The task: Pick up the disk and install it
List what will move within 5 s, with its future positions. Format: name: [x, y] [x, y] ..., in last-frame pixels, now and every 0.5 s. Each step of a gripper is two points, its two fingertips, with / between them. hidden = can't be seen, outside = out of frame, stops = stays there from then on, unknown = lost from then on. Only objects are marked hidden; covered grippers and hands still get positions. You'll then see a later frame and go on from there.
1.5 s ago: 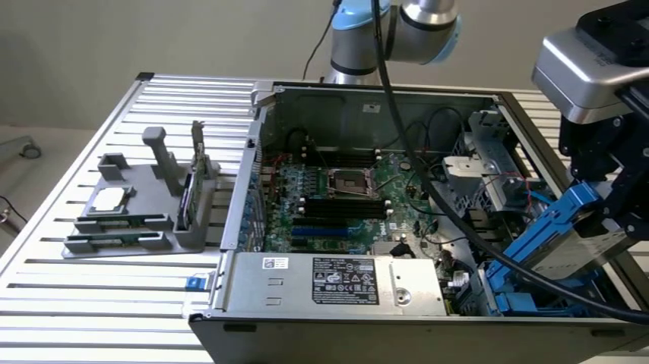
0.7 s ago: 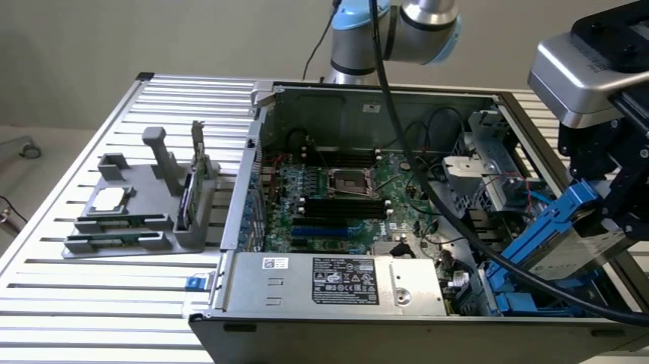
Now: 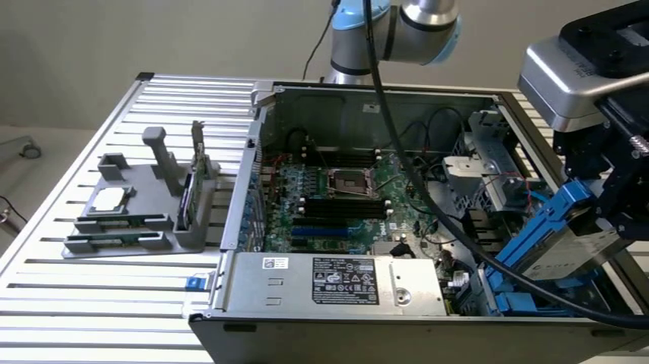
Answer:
gripper: [568, 203]/[584, 226] [563, 201]/[579, 224] [563, 201]/[579, 224] [564, 200]/[579, 223] [567, 202]/[582, 225] [569, 206]/[584, 229] [569, 208]/[585, 232] [566, 200]/[591, 238] [566, 198]/[591, 236] [570, 193]/[595, 231] [570, 192]/[596, 230]

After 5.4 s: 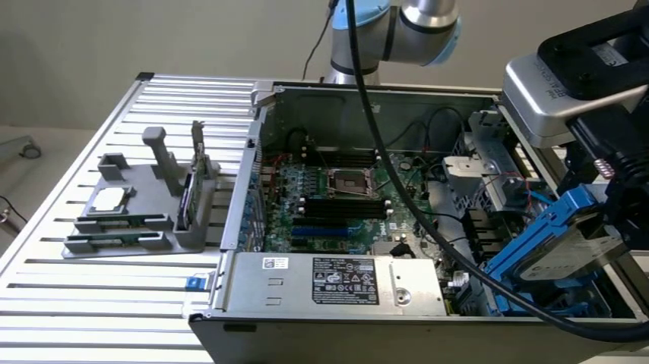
hard disk in blue caddy: [557, 241] [555, 239] [555, 238] [557, 239] [558, 240] [560, 241] [562, 242] [565, 244] [569, 247] stops
gripper: [571, 192]/[596, 230] [570, 192]/[596, 230] [574, 199]/[590, 224] [574, 199]/[590, 224] [575, 199]/[592, 225] [579, 199]/[596, 225] [581, 202]/[599, 228] [585, 205]/[604, 231] [595, 208]/[615, 233] [606, 210]/[628, 236] [607, 213]/[630, 239]

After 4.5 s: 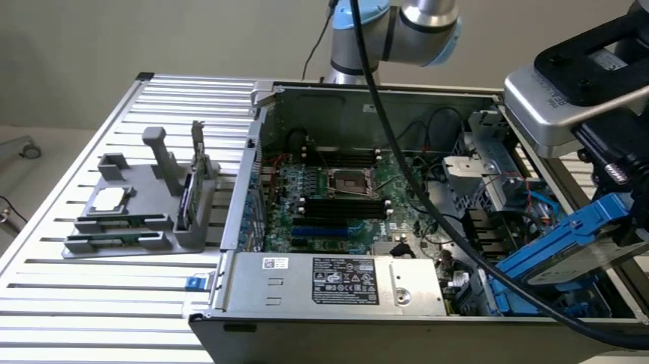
gripper: [606, 210]/[628, 236] [607, 213]/[630, 239] [600, 213]/[623, 239] [601, 210]/[624, 235] [604, 207]/[627, 232] [602, 208]/[625, 232] [600, 206]/[623, 230] [598, 204]/[621, 228] [601, 202]/[624, 226] [612, 198]/[636, 221] [614, 194]/[638, 218]

